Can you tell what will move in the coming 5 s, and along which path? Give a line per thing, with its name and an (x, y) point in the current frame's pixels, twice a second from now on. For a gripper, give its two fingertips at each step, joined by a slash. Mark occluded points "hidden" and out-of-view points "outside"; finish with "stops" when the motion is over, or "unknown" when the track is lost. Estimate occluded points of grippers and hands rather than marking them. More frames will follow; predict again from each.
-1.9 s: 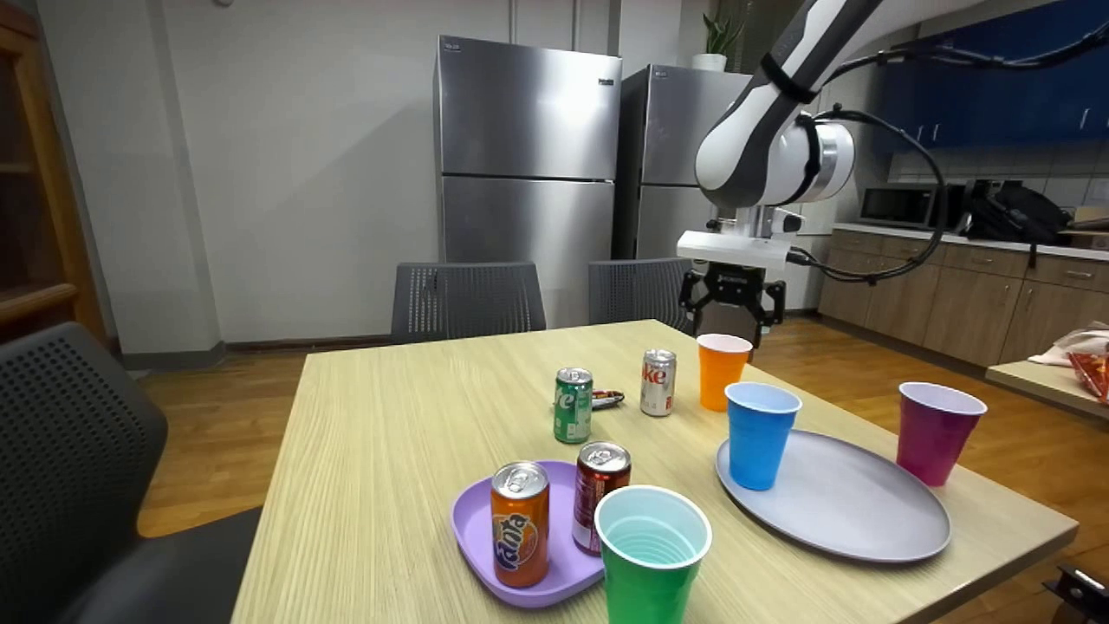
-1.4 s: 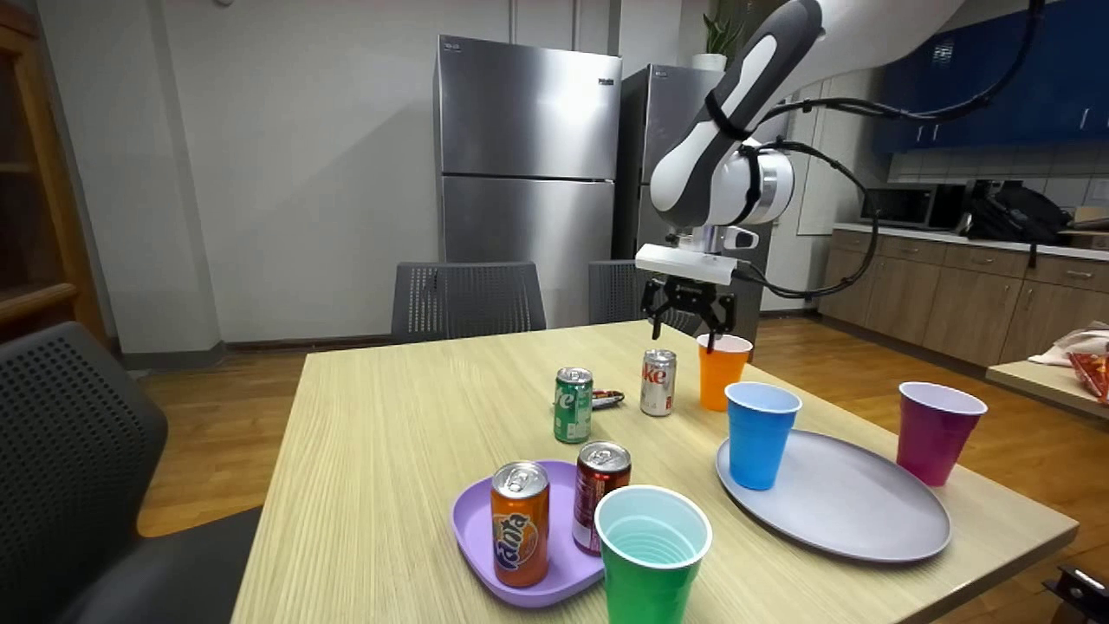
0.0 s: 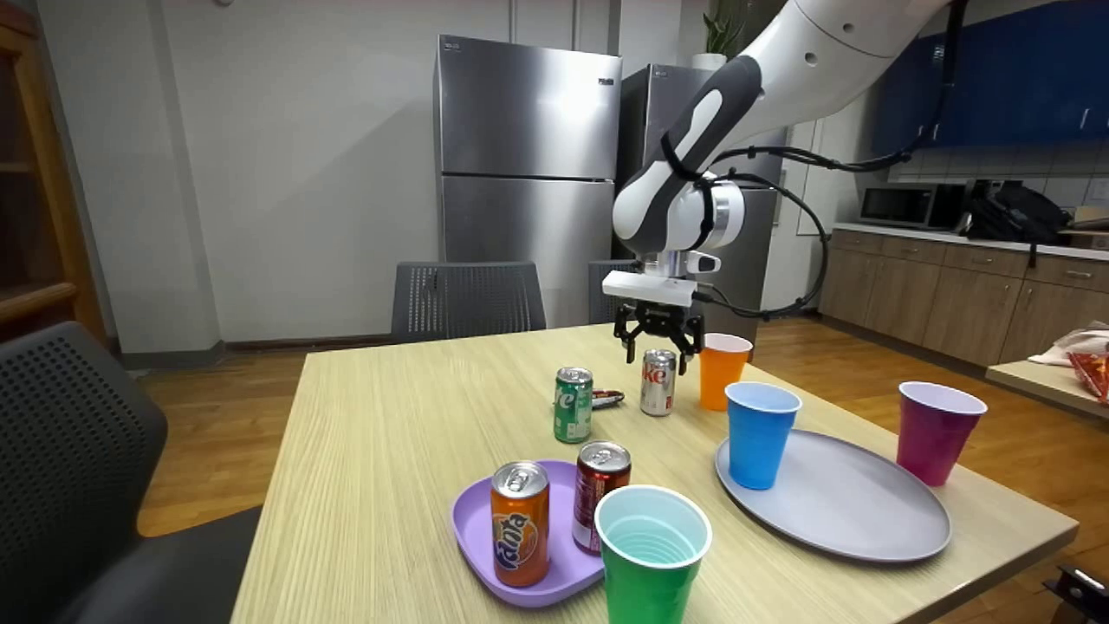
silver Diet Coke can: (657, 383) (657, 383) (657, 383) (657, 383) (657, 383) (657, 383) (657, 383) (656, 381) (644, 350) (632, 319) (617, 297)
gripper: (681, 374)/(632, 365) (681, 374)/(632, 365) (686, 376)/(637, 367) (692, 376)/(643, 368) (683, 378)/(634, 369) (682, 379)/(633, 369) (682, 381)/(636, 373) (675, 383)/(642, 377) (665, 363)/(633, 356) (651, 320)/(617, 314) (638, 299)/(601, 292)

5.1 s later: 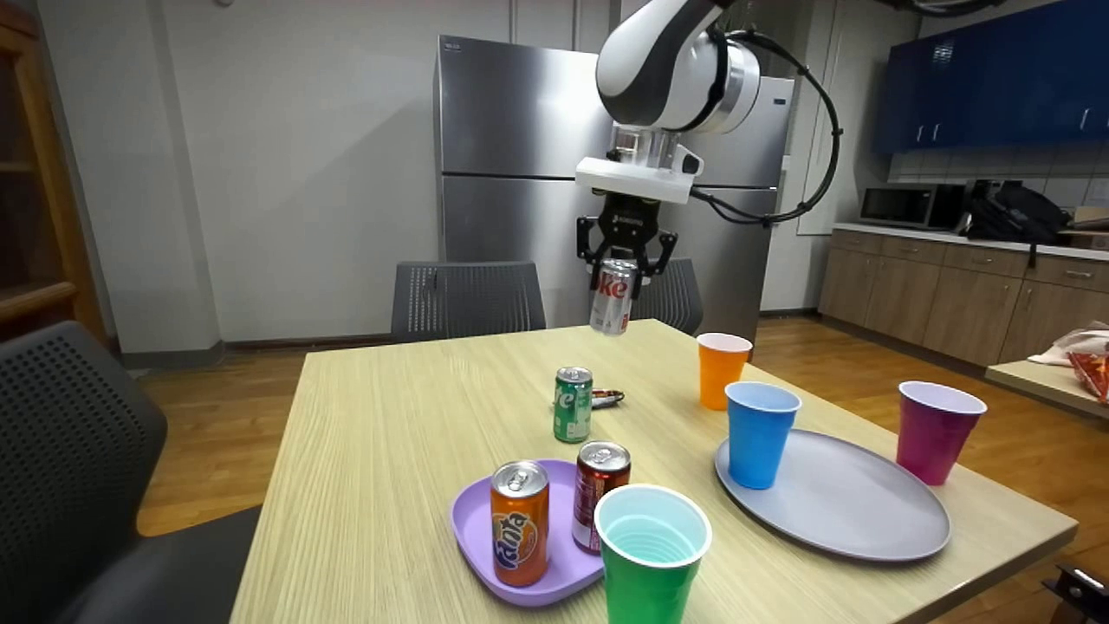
silver Diet Coke can: (612, 296) (593, 300) (579, 303) (567, 333) (560, 372) (557, 402) (554, 421) (551, 439) (551, 448) (551, 457) (551, 459)
gripper: (634, 299)/(596, 291) (615, 300)/(573, 292) (602, 305)/(559, 296) (592, 327)/(548, 320) (584, 373)/(539, 369) (583, 398)/(537, 396) (578, 417)/(532, 416) (574, 434)/(530, 434) (575, 441)/(531, 442) (576, 441)/(526, 444) (582, 435)/(516, 439)

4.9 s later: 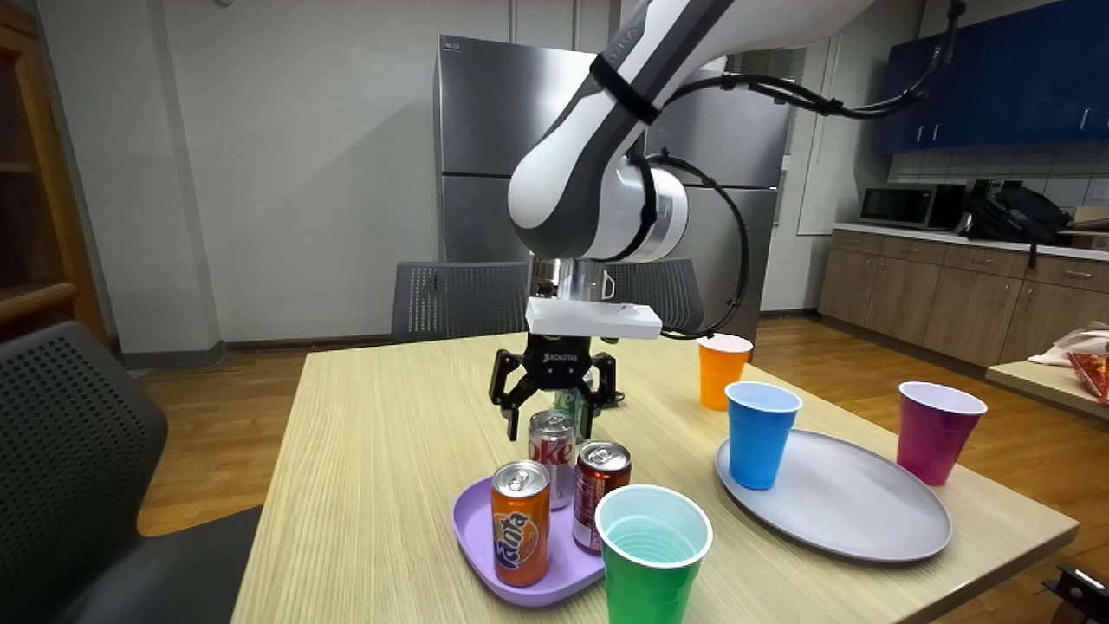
gripper: (581, 435)/(515, 440) (589, 403)/(527, 405) (596, 378)/(536, 378) (597, 377)/(537, 377) (607, 361)/(551, 359) (599, 367)/(544, 364) (591, 373)/(537, 371) (590, 378)/(537, 376) stops

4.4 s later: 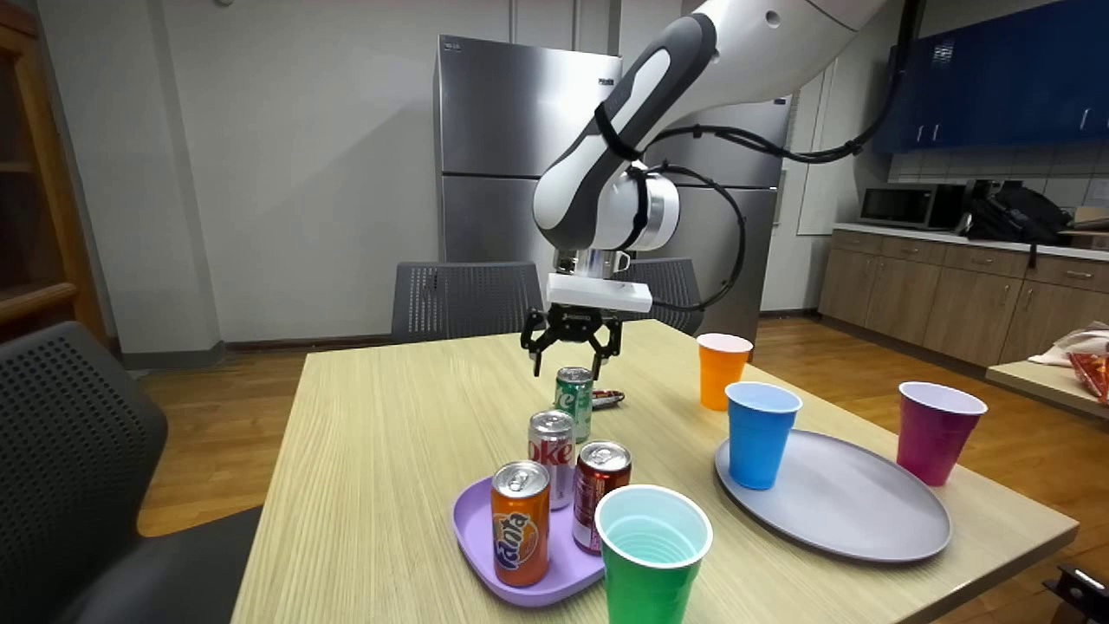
green Sprite can: (572, 406) (572, 406) (572, 406) (567, 401) (553, 387) (539, 372) (517, 367) (484, 375) (470, 389) (483, 409) (497, 429)
gripper: (591, 378)/(538, 376) (592, 381)/(539, 379) (594, 383)/(540, 382) (590, 392)/(546, 391) (586, 394)/(550, 393) (569, 373)/(532, 372) (537, 351)/(501, 351) (498, 357)/(461, 359) (480, 374)/(445, 379) (496, 388)/(463, 397) (508, 407)/(478, 418)

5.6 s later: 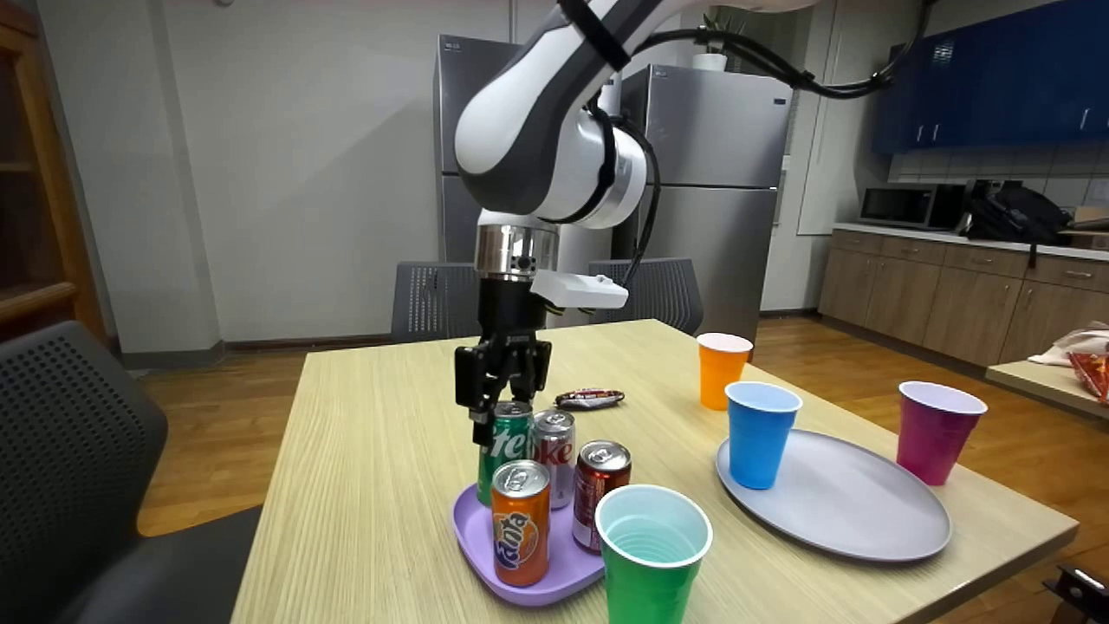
green Sprite can: (504, 454) (503, 463) (502, 470) (502, 475) stops
gripper: (515, 431)/(486, 445) (516, 437)/(488, 454) (511, 448)/(481, 465) (516, 443)/(475, 467) (511, 428)/(464, 452) (507, 383)/(460, 401) (540, 343)/(494, 356) (550, 340)/(504, 352) (551, 341)/(504, 353) (554, 338)/(507, 350) (583, 306)/(535, 319)

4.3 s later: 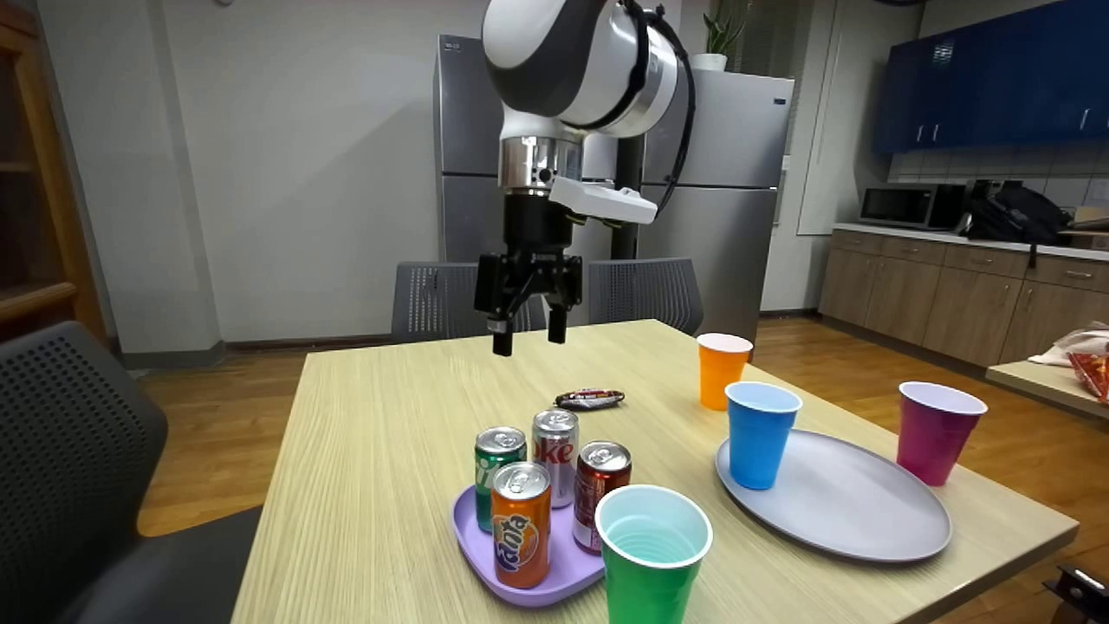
gripper: (553, 342)/(506, 355) (569, 313)/(521, 326) (620, 310)/(570, 326) (688, 336)/(638, 358) (725, 363)/(677, 390) (735, 382)/(684, 412) (738, 402)/(685, 436) (742, 421)/(688, 457) (753, 441)/(700, 481) (762, 458)/(708, 501) (751, 460)/(695, 502)

